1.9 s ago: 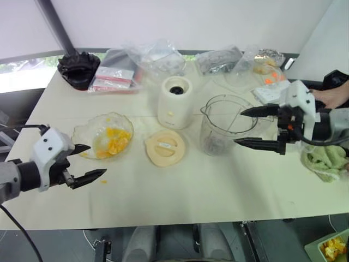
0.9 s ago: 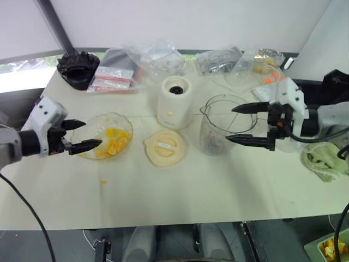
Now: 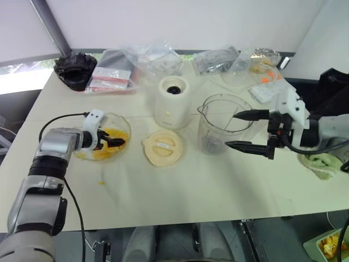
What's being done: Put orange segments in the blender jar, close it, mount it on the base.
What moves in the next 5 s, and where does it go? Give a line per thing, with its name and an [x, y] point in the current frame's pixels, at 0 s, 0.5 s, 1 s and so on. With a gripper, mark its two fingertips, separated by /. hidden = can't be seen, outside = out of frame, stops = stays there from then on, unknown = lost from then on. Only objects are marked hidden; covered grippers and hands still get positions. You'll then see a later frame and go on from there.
peeled orange segments: [116, 145] [116, 145] [116, 145] [116, 145] [115, 146] [111, 149] stops
left gripper: [125, 141]/[110, 135] [124, 138]/[116, 136] [128, 139]/[116, 133] [126, 140]/[116, 133] [125, 142]/[116, 135] [120, 143]/[112, 137] [110, 139]/[105, 137] [110, 146]/[105, 144] [119, 149]/[113, 146] [123, 147]/[117, 144] [123, 148]/[117, 145]

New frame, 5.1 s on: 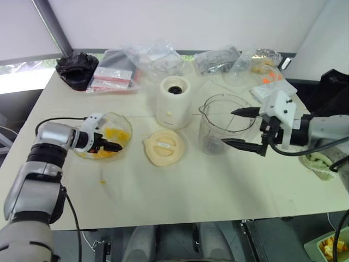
peeled orange segments: [110, 150] [110, 150] [110, 150] [109, 149] [106, 148] [107, 148] [112, 117] [143, 80] [224, 61] [245, 106] [220, 146]
left gripper: [123, 148]/[117, 145] [126, 145]/[118, 142] [124, 147]/[117, 144] [122, 148]/[115, 145] [118, 148]/[114, 145] [115, 144]/[112, 142] [118, 110]/[115, 108] [151, 71]/[147, 69] [237, 49]/[232, 47] [270, 91]/[263, 86] [256, 101]/[237, 87]
right gripper: [221, 140]/[231, 113] [220, 140]/[231, 113] [219, 138]/[230, 112] [219, 137]/[230, 110] [218, 136]/[229, 110] [218, 134]/[228, 108] [219, 134]/[230, 107] [225, 136]/[239, 110] [240, 147]/[261, 124] [257, 157]/[284, 137] [262, 160]/[290, 141]

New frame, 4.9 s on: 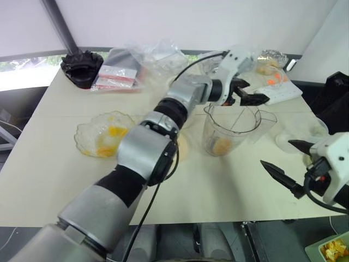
left gripper: [270, 99]/[250, 85] [199, 108]/[183, 97] [167, 146]/[154, 132] [171, 157]/[157, 141] [171, 156]/[157, 140] [171, 154]/[157, 139] [171, 152]/[157, 137] [171, 151]/[156, 135] [171, 150]/[156, 135] [171, 150]/[156, 134] [175, 148]/[161, 132]
right gripper: [260, 160]/[288, 141] [269, 158]/[298, 144] [299, 152]/[325, 143] [311, 145]/[334, 141] [307, 144]/[328, 140] [310, 141]/[328, 137] [313, 138]/[330, 134] [316, 136]/[329, 132] [318, 134]/[324, 132] [318, 132]/[322, 130] [315, 128]/[318, 126]

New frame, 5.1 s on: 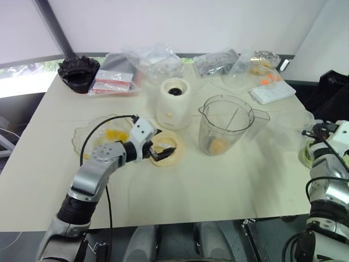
translucent measuring cup: [295, 129] [318, 94] [311, 70] [298, 75] [280, 85] [275, 90] [273, 90] [275, 90] [307, 97] [315, 119] [299, 125]
left gripper: [177, 148]/[162, 131] [181, 148]/[167, 130] [185, 150]/[172, 131] [187, 150]/[174, 130] [187, 150]/[176, 130] [186, 150]/[174, 131] [186, 150]/[174, 131] [186, 150]/[174, 131] [186, 150]/[174, 131] [184, 150]/[173, 131] [182, 150]/[170, 131]
right gripper: [314, 127]/[317, 124] [342, 92]/[346, 89] [342, 62]/[345, 55] [325, 59]/[328, 50] [302, 65]/[305, 56] [294, 70]/[296, 60] [291, 72]/[292, 62] [293, 74]/[294, 64] [329, 88]/[332, 83] [338, 118]/[342, 116] [320, 123]/[324, 120]

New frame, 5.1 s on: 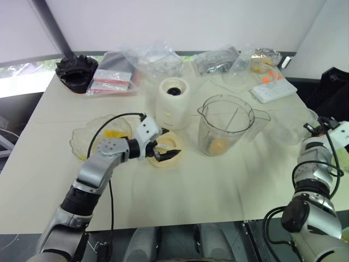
peeled orange segments: [220, 146] [220, 146] [220, 146] [220, 146] [220, 146] [220, 146] [220, 146] [220, 146] [220, 146] [219, 146] [210, 147]
clear blender jar: [227, 125] [227, 125] [227, 125] [227, 125] [227, 125] [227, 125] [227, 125] [227, 125] [227, 125] [225, 125] [215, 127]
translucent measuring cup: [295, 126] [298, 130] stops
cream blender lid: [165, 148] [165, 148] [165, 148] [165, 148] [165, 148] [166, 148] [167, 148] [167, 148] [167, 146] [164, 128] [162, 104]
left gripper: [182, 150]/[169, 130] [180, 150]/[167, 131] [182, 151]/[169, 131] [172, 146]/[164, 125] [167, 148]/[166, 133] [170, 149]/[169, 137] [173, 148]/[172, 140] [172, 148]/[171, 141] [172, 147]/[171, 140] [169, 129]/[167, 121] [167, 104]/[164, 95]
right gripper: [316, 123]/[320, 120] [313, 134]/[328, 129] [309, 150]/[326, 153] [296, 144]/[318, 143] [275, 139]/[296, 133] [270, 139]/[290, 134] [266, 140]/[285, 137] [258, 135]/[276, 134] [253, 129]/[269, 129] [251, 126]/[261, 127] [239, 125]/[247, 124]

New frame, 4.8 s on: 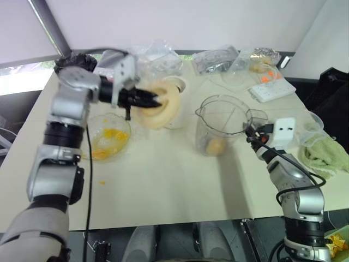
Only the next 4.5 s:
peeled orange segments: [216, 146] [201, 148] [186, 149] [185, 150] [188, 152] [193, 150] [196, 147] [194, 147] [213, 141] [213, 79]
clear blender jar: [223, 125] [202, 129] [181, 133] [179, 135] [183, 135] [188, 131] [189, 128] [189, 128] [213, 121] [213, 54]
cream blender lid: [156, 104] [169, 103] [182, 102] [178, 120] [182, 125] [185, 120] [186, 116] [187, 118] [213, 104] [217, 21]
left gripper: [162, 105]/[159, 96] [175, 104]/[172, 93] [187, 102]/[184, 91] [183, 122]/[183, 112] [188, 125]/[186, 116] [193, 121]/[189, 110] [196, 119]/[187, 104] [188, 68]/[173, 60] [161, 121]/[146, 110] [162, 135]/[147, 125]
right gripper: [247, 125]/[255, 125] [226, 124]/[234, 123] [205, 123]/[212, 120] [202, 122]/[210, 119] [207, 123]/[214, 120] [212, 121]/[218, 118] [214, 117]/[220, 115] [215, 119]/[222, 116] [238, 112]/[245, 109] [245, 36]/[252, 33]

